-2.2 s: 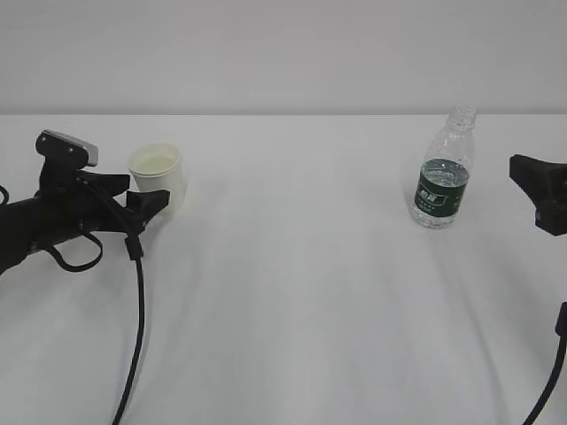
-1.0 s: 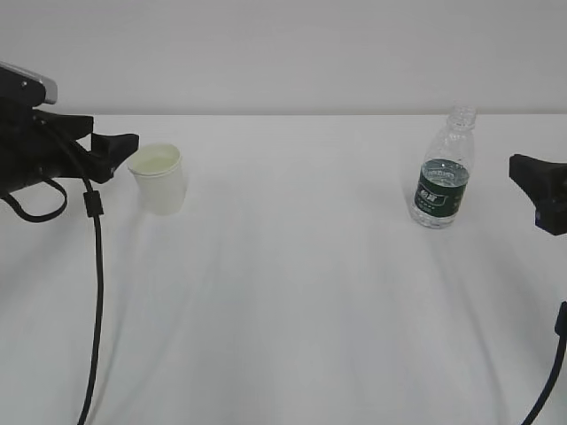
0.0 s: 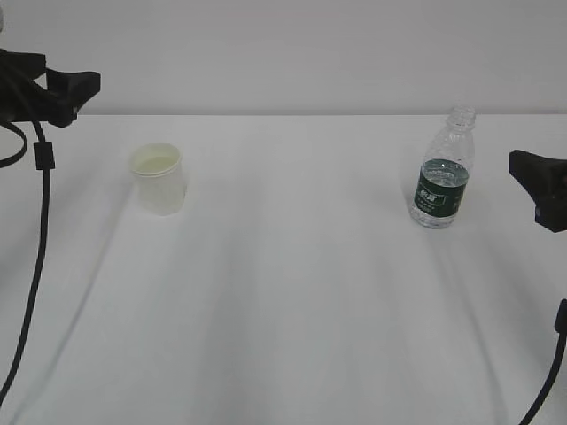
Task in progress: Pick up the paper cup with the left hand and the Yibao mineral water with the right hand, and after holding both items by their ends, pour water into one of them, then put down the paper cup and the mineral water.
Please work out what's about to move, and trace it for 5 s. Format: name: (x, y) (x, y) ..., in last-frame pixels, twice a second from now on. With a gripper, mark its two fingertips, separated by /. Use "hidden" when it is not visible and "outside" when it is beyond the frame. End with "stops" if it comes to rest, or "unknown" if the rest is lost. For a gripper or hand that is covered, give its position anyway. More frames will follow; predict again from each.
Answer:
robot's left gripper: (47, 64)/(92, 78) (15, 40)/(64, 52) outside/(35, 16) outside outside outside outside outside outside outside outside
robot's right gripper: (518, 163)/outside (529, 146)/outside (559, 130)/outside outside outside outside outside outside outside outside outside

